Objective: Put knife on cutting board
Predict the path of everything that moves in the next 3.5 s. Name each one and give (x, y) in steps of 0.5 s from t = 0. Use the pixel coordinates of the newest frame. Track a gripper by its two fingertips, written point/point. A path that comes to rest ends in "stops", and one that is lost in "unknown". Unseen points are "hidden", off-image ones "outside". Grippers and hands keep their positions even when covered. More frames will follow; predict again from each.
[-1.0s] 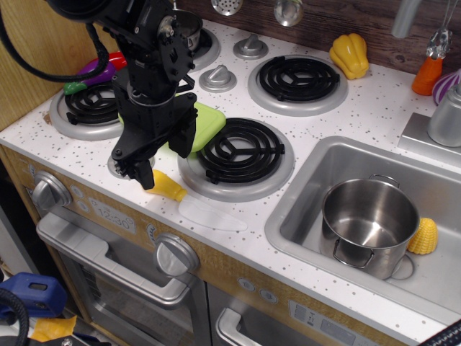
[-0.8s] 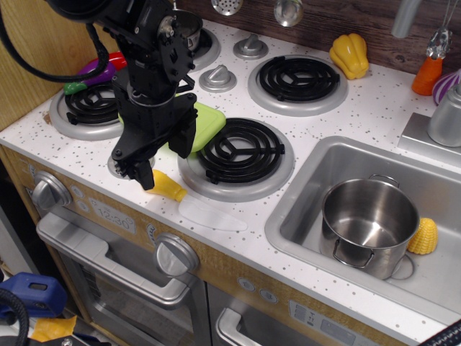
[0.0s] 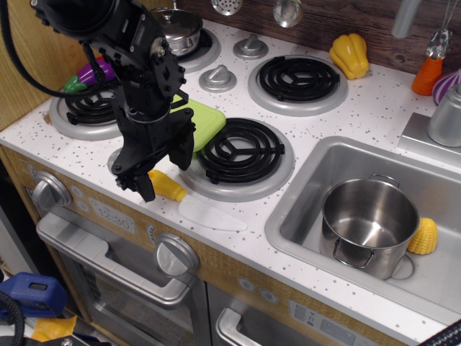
toy knife with yellow handle: (197, 204) (197, 204) (191, 210) (189, 170) (187, 129) (184, 112) (178, 111) (174, 110)
black robot gripper: (149, 200)/(184, 169) (151, 207)/(183, 176) (160, 201)/(178, 182) (158, 161)/(176, 143) (157, 121)/(174, 104) (153, 106)/(173, 86) (147, 107)/(171, 83) (143, 109)/(169, 80)

